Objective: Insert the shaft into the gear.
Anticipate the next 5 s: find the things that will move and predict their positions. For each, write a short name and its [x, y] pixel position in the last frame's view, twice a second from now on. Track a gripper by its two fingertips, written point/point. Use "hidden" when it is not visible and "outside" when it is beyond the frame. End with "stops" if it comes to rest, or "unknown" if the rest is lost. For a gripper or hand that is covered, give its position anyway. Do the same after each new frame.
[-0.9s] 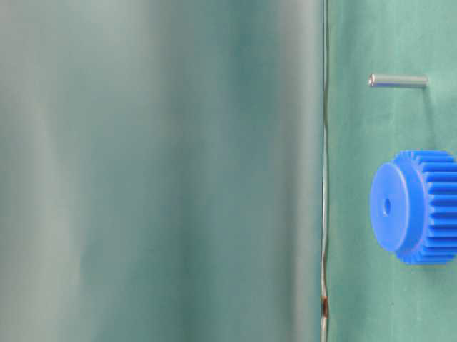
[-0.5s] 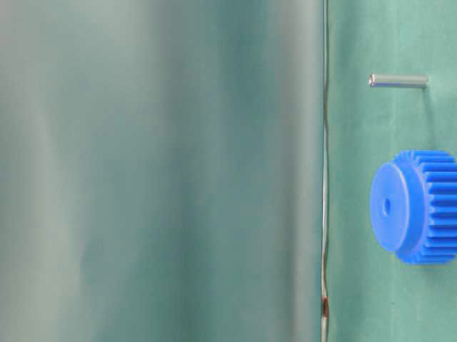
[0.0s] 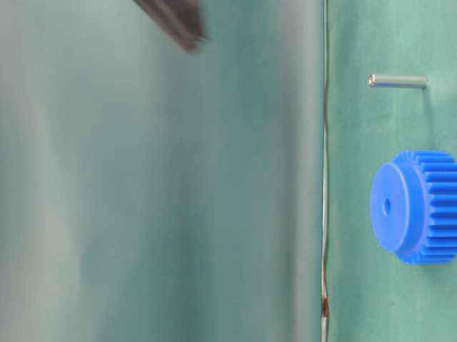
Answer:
silver metal shaft: [398, 81] [398, 81] [399, 81] [400, 80] [353, 84] [320, 103] [327, 133] [343, 166] [359, 199] [377, 204] [389, 204]
black robot gripper: [203, 40]/[191, 50] [385, 77]/[350, 85] [384, 80]/[364, 85] [383, 81]/[373, 85] [334, 85]/[326, 88] [301, 103]/[294, 106] [307, 133]/[301, 136] [323, 167]/[317, 170] [338, 201]/[332, 203] [358, 205]/[352, 208] [372, 204]/[366, 207]

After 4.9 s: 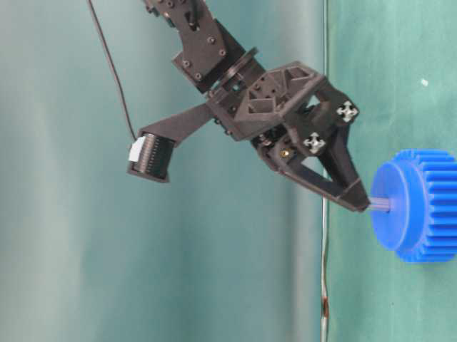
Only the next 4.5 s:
silver metal shaft: [385, 204] [404, 204] stops
black robot gripper: [366, 204]/[361, 207] [388, 204]/[383, 207] [362, 205]/[356, 208] [336, 205]/[330, 209] [276, 180]/[268, 185] [191, 96]/[183, 109] [160, 26]/[156, 49] outside outside outside

